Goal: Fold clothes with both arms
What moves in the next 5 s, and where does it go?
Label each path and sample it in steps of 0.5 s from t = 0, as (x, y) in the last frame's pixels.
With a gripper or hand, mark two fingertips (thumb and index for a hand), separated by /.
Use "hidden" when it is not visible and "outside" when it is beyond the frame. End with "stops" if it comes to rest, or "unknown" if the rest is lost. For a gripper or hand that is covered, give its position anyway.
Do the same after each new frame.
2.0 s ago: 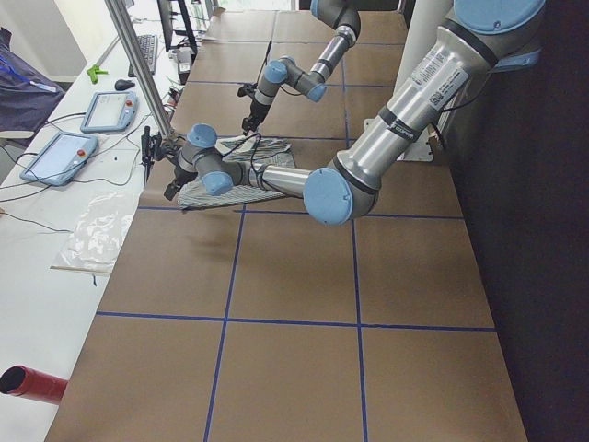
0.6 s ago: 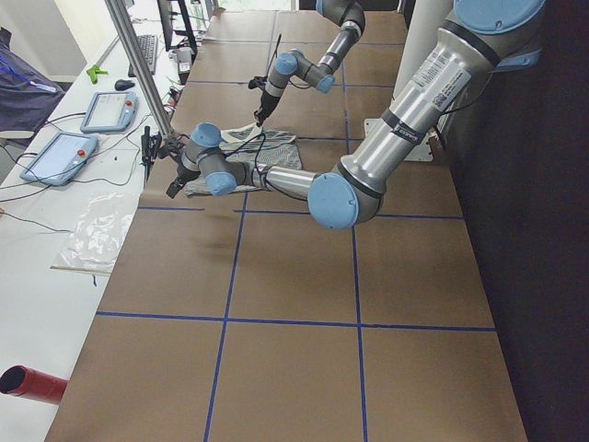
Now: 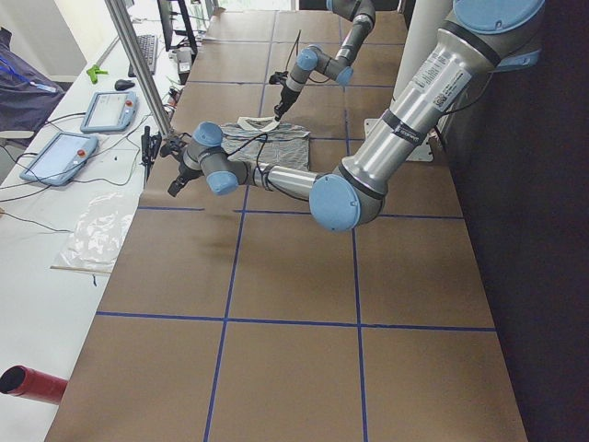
robot's left gripper: (174, 195)/(189, 180) (175, 195)/(190, 180) (175, 194)/(190, 179) (178, 195)/(193, 180) (181, 196)/(196, 181) (183, 200)/(198, 184) stops
robot's right gripper: (276, 121)/(277, 120) (277, 116)/(283, 110) (285, 110)/(290, 100) (284, 111)/(288, 101) (290, 115)/(286, 103) (296, 125)/(289, 111) (307, 135)/(299, 123) (309, 136)/(302, 127) (308, 136)/(302, 128) stops

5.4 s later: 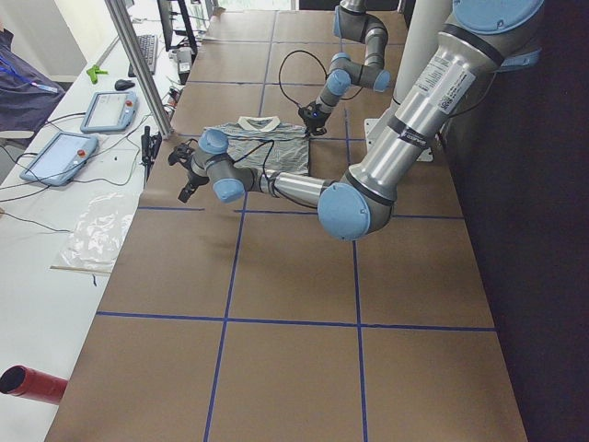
robot's left gripper: (185, 201)/(199, 184) (185, 200)/(199, 184) (185, 200)/(199, 184) (185, 200)/(199, 184) (185, 200)/(199, 184) (185, 199)/(199, 183) (188, 197)/(202, 181) (194, 190)/(208, 173) (197, 191)/(210, 174) stops
robot's right gripper: (308, 137)/(305, 133) (307, 134)/(307, 134) (299, 125)/(299, 124) (292, 111)/(292, 110) (308, 110)/(308, 110) (317, 117)/(315, 113) (300, 110)/(297, 98) (274, 115)/(274, 102) (248, 123)/(250, 113) (238, 131)/(240, 122) (239, 133)/(239, 125)

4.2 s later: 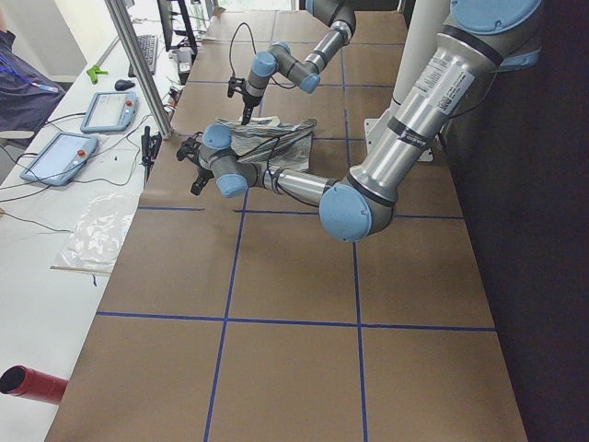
robot's left gripper: (198, 192)/(211, 175) (198, 195)/(211, 177) (198, 196)/(211, 178) (198, 196)/(211, 178) (198, 195)/(211, 177) (198, 193)/(211, 176) (199, 190)/(213, 173) (219, 179)/(229, 160) (265, 168)/(269, 146) (293, 170)/(291, 155) (300, 173)/(298, 160)
robot's right gripper: (243, 125)/(245, 116) (238, 132)/(239, 123) (239, 133)/(240, 126) (236, 127)/(236, 126) (230, 120)/(230, 120) (231, 119)/(231, 119) (222, 114)/(223, 101) (233, 103)/(235, 91) (262, 98)/(266, 90) (277, 97)/(283, 91) (277, 97)/(284, 91)

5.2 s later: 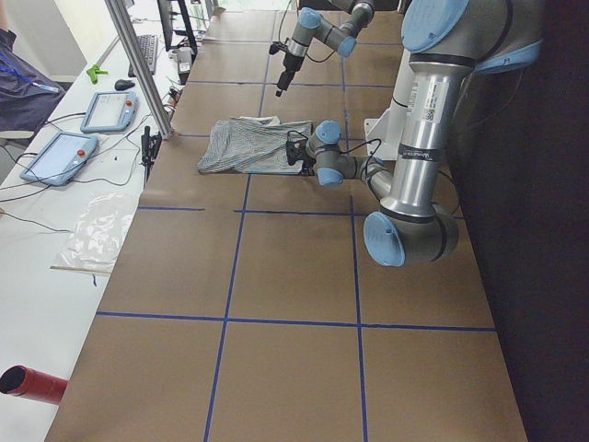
robot's right gripper: (277, 97)/(284, 91) (278, 97)/(284, 91) (278, 98)/(284, 92) (279, 99)/(285, 93) (283, 105)/(290, 99) (288, 121)/(296, 115) (288, 129)/(297, 121) (294, 132)/(302, 124) (296, 135)/(304, 127) (297, 136)/(304, 129) (299, 135)/(303, 132)

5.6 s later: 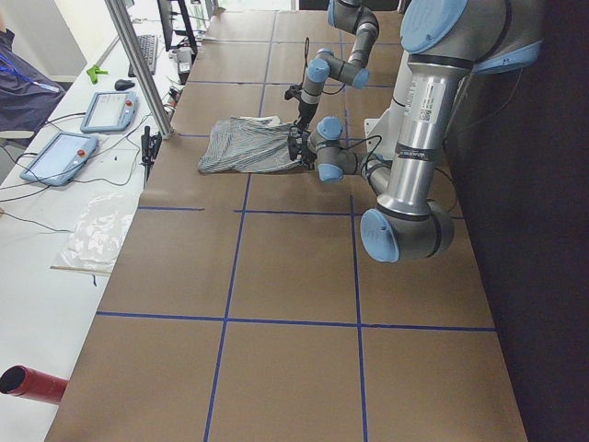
striped shirt: (258, 146) (268, 145) (278, 144) (286, 143) (282, 145) (278, 148) (277, 148) stops
green-handled reacher tool: (109, 51) (109, 51) (109, 51) (109, 50) (104, 45) (100, 39) hidden hidden hidden hidden hidden
human hand on the right: outside outside outside outside outside (18, 26)/(17, 21) (25, 25)/(24, 20) (32, 24)/(32, 19) (34, 24)/(34, 19) (30, 25)/(29, 20) (26, 25)/(25, 21)
robot's left gripper: (302, 162)/(302, 162) (302, 158)/(302, 157) (313, 129)/(313, 129) (322, 119)/(322, 119) (303, 129)/(303, 129) (274, 139)/(274, 138) (251, 152)/(251, 152) (248, 157)/(249, 150) (242, 159)/(248, 141) stops
robot's right gripper: (299, 134)/(301, 133) (300, 132)/(301, 132) (312, 112)/(313, 111) (323, 99)/(324, 98) (288, 114)/(288, 114) (265, 121)/(266, 121) (263, 122)/(264, 121) (258, 121)/(262, 117) (256, 122)/(264, 111) (272, 134)/(276, 120) (274, 136)/(277, 121)

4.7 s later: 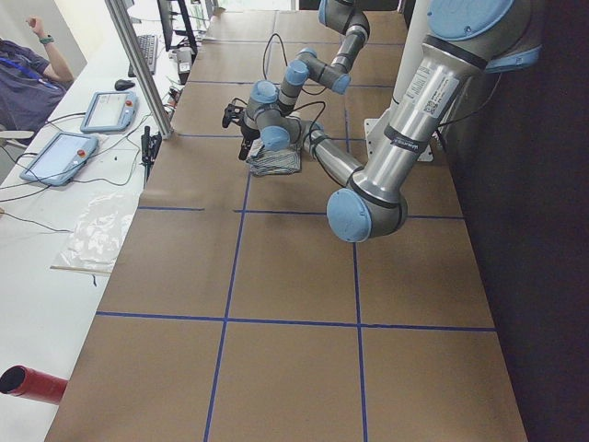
green-handled reacher tool: hidden hidden hidden hidden hidden (32, 40) hidden hidden (18, 40) (27, 38) (38, 35)
human hand on the right: (29, 25)/(28, 20) (23, 25)/(22, 21) (18, 25)/(17, 21) (15, 24)/(14, 19) (14, 24)/(13, 19) (13, 25)/(11, 20) (10, 28)/(8, 23) stops
robot's left gripper: (242, 159)/(248, 141) (242, 159)/(248, 141) (243, 158)/(249, 139) (247, 163)/(252, 145) (253, 165)/(254, 151) (258, 162)/(258, 159) (259, 164)/(259, 162) (258, 162)/(258, 162) (263, 162)/(263, 161) (264, 163)/(265, 159) (264, 165)/(271, 150)
robot's right gripper: (275, 136)/(278, 121) (267, 135)/(270, 120) (239, 128)/(245, 113) (225, 114)/(231, 100) (230, 107)/(236, 95) (231, 107)/(237, 94) (232, 108)/(237, 95) (232, 108)/(238, 95) (234, 106)/(240, 94) (234, 104)/(240, 92) (239, 79)/(240, 67)

